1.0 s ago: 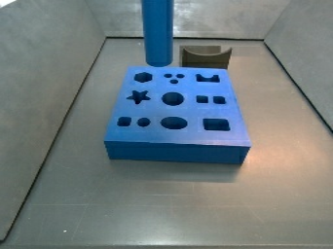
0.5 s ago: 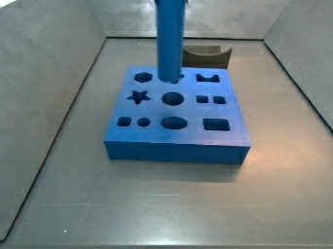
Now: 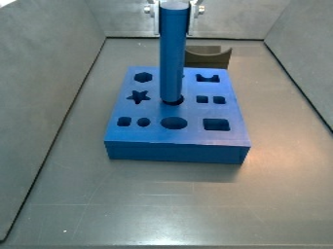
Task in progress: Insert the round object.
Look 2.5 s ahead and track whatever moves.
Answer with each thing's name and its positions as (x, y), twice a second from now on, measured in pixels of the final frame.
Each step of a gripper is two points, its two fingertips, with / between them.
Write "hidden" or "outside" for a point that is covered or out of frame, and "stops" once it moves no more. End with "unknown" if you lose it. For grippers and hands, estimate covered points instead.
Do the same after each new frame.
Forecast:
blue cylindrical peg: (173, 52) (176, 55) (175, 58) (170, 65) (176, 74) (184, 80)
blue board with shaped holes: (177, 114) (177, 114) (177, 114) (173, 115) (177, 116) (185, 115)
robot gripper: (157, 34)/(190, 35) (161, 38)/(194, 39) (160, 41)/(192, 42) (156, 48)/(188, 49) (162, 58)/(193, 60) (170, 64)/(201, 65)

